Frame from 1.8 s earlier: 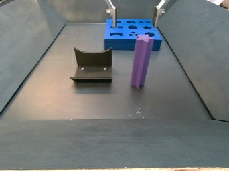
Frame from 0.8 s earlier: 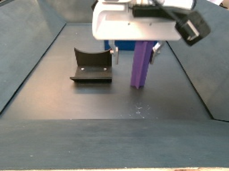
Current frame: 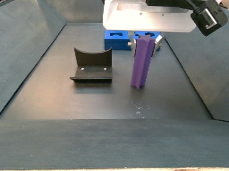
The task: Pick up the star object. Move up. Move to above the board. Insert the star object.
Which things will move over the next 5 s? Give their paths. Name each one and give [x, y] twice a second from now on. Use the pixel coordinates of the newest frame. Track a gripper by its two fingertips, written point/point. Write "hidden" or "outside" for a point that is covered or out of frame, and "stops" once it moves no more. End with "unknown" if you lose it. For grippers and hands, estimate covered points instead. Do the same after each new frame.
purple star peg: [142, 62] [142, 62] [145, 62] [145, 55] [146, 46] [153, 28] [158, 11] [152, 3] [139, 1] hidden hidden
gripper: [132, 53]/[151, 54] [136, 55]/[149, 56] [138, 56]/[152, 56] [137, 55]/[151, 55] [139, 38]/[154, 39] [147, 13]/[164, 14] outside outside outside outside outside

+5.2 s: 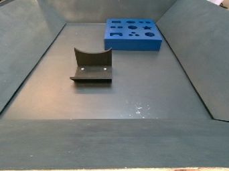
purple star peg: hidden hidden [126, 1] [136, 4] [145, 7] [148, 10] [148, 11] [148, 11] [146, 11] [145, 12] [142, 13]
blue board with shaped holes: [132, 34] [132, 34] [132, 34] [132, 34] [132, 34] [132, 34] [132, 34] [132, 34] [131, 34] [129, 34] [125, 35]
gripper: outside outside outside outside outside outside [143, 0]/[151, 1] [145, 1]/[153, 2] [144, 2]/[152, 2] [139, 2]/[147, 3] [139, 4]/[147, 6]

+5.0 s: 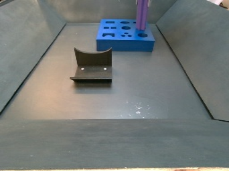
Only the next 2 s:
purple star peg: [142, 13] [142, 16] [141, 19] stops
gripper: [139, 4]/[147, 6] [136, 11]/[144, 12] [137, 15]/[145, 16] stops

